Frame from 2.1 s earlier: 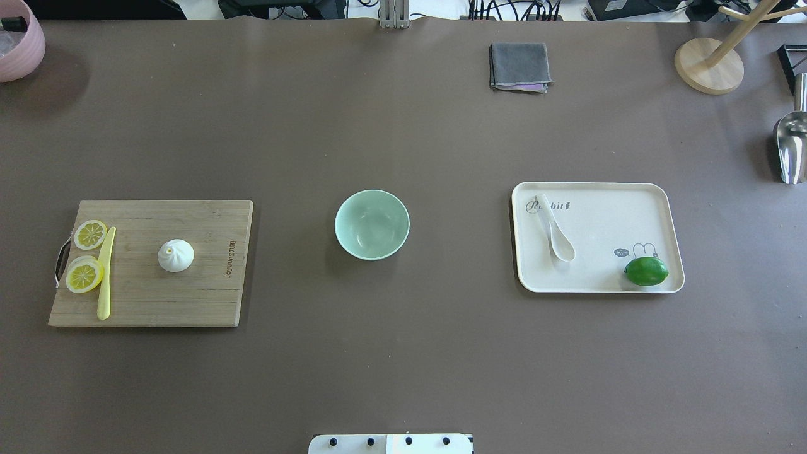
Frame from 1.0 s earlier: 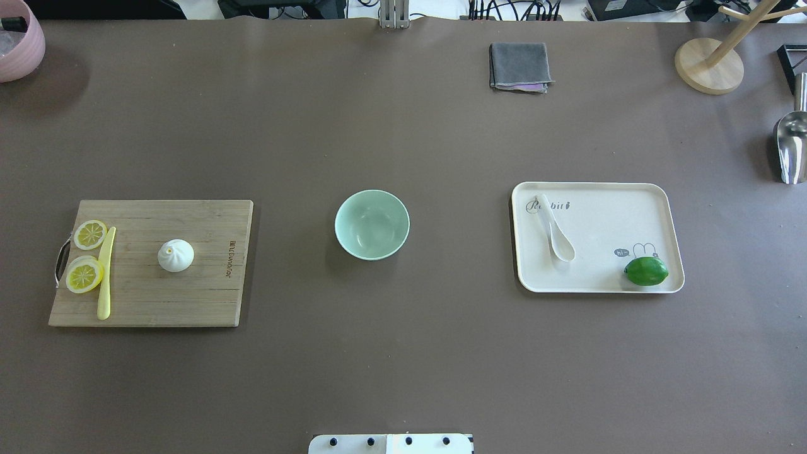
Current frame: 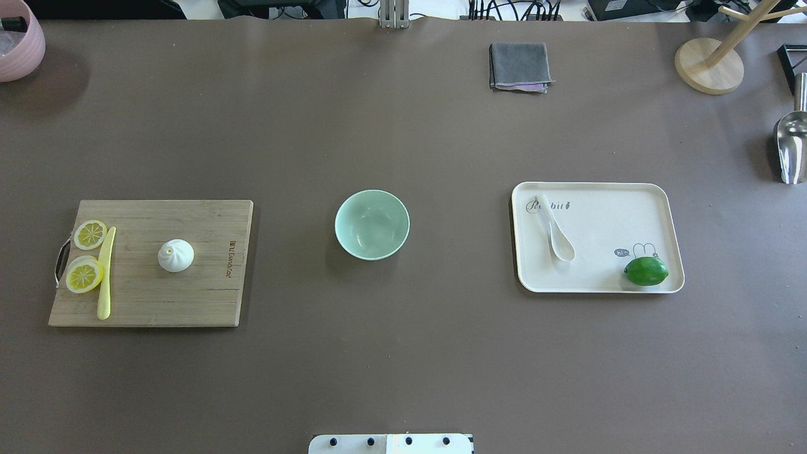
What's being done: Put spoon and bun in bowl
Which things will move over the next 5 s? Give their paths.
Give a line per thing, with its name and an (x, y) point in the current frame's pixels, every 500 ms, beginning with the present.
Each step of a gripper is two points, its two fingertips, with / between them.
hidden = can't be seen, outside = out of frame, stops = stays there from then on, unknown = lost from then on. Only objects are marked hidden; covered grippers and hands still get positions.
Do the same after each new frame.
white ceramic spoon: (557, 231) (557, 231) (557, 231) (557, 231) (557, 231) (557, 231) (557, 231) (557, 228) (557, 225) (541, 215) (509, 198)
robot's left gripper: outside outside outside/(22, 104) (27, 105)/(68, 119) (32, 107)/(72, 121) (42, 114)/(82, 129) (44, 115)/(83, 130) (44, 115)/(83, 130) (43, 116)/(83, 131) (66, 122)/(106, 133) (133, 167)/(171, 177)
robot's right gripper: outside outside (747, 159)/(792, 146) (635, 165)/(681, 156) (574, 185)/(618, 177) (546, 204)/(588, 194) (534, 219)/(573, 209) (537, 224)/(566, 216) (545, 221)/(553, 219) (534, 194)/(542, 193) (504, 173)/(513, 174)

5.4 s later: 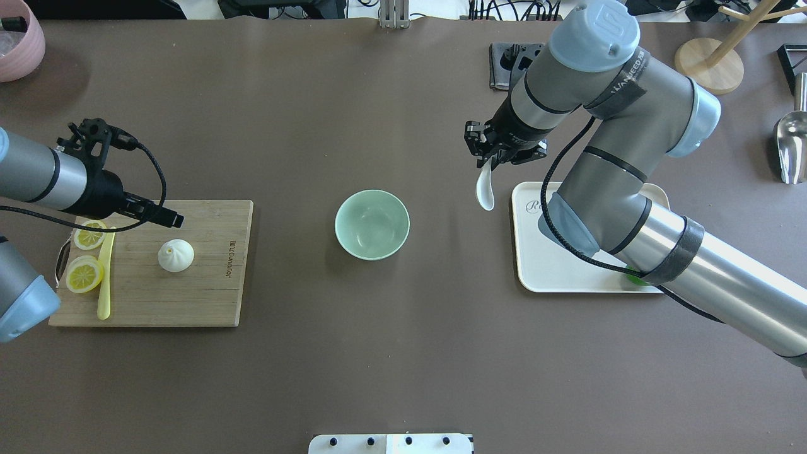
white ceramic spoon: (485, 185) (463, 187) (441, 188) (417, 191) (394, 198) (375, 203) (372, 211) stops
white steamed bun: (175, 255) (179, 253) (182, 250) (187, 243) (217, 213) (227, 206) (263, 202) (319, 204) (361, 205) (378, 218) (380, 241)
robot's left gripper: (143, 208)/(180, 222) (163, 239)/(200, 255) (168, 249)/(191, 259) (184, 241)/(190, 243) (213, 210)/(219, 212) (226, 204)/(230, 205) (242, 198)/(246, 199) (326, 203)/(331, 203) (382, 200)/(387, 200) (370, 196)/(389, 197) (313, 172)/(356, 177)
robot's right gripper: (478, 164)/(487, 166) (453, 164)/(461, 167) (433, 164)/(442, 167) (415, 170)/(424, 173) (393, 174)/(402, 177) (375, 177)/(384, 180) (370, 168)/(390, 176) (427, 134)/(473, 150) (506, 142)/(553, 151) (536, 141)/(582, 148) (590, 137)/(637, 138)

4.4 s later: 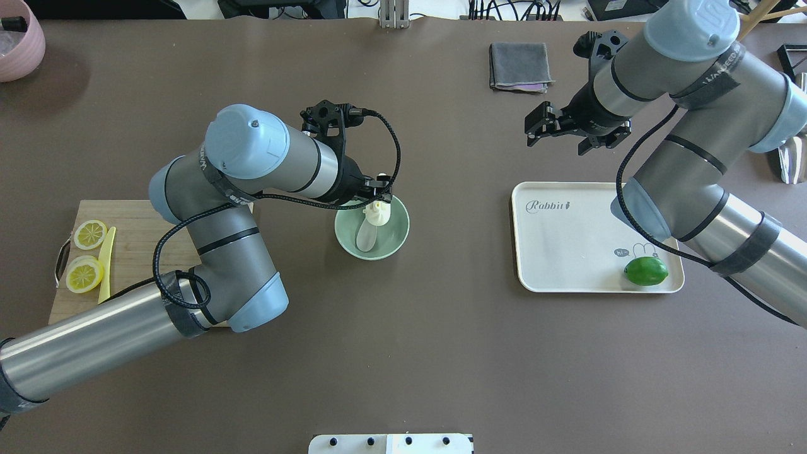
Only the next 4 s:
white steamed bun: (377, 209) (380, 241) stops
robot's left gripper: (375, 199)/(385, 199) (335, 182)/(378, 184) (183, 128)/(227, 144) outside/(19, 111) outside outside outside outside outside
robot's right gripper: (530, 142)/(576, 150) (572, 138)/(619, 139) (660, 147)/(706, 145) (737, 150)/(784, 148) outside outside outside stops

